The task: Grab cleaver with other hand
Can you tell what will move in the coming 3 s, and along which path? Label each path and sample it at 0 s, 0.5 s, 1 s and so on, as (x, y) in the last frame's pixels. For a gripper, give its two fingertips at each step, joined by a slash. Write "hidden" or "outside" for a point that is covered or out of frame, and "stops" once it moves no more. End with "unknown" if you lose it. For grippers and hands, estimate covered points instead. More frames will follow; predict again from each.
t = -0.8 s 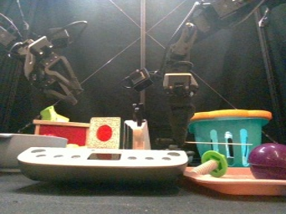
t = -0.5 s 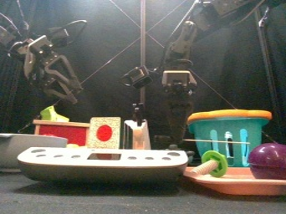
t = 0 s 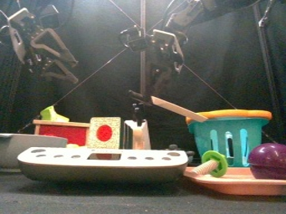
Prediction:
toy cleaver with black handle: (169, 107) (141, 76) (117, 55) (108, 67) (101, 71) (101, 71) (98, 73)
left gripper: (77, 64)/(77, 82) (82, 55)/(82, 73) (89, 47)/(88, 65) (101, 47)/(93, 64) (99, 63)/(87, 74) (101, 73)/(88, 81) (96, 78)/(92, 81)
right gripper: (149, 99)/(147, 101) (132, 66)/(132, 71) (118, 43)/(120, 51) (112, 57)/(115, 65) (106, 60)/(109, 67) stops

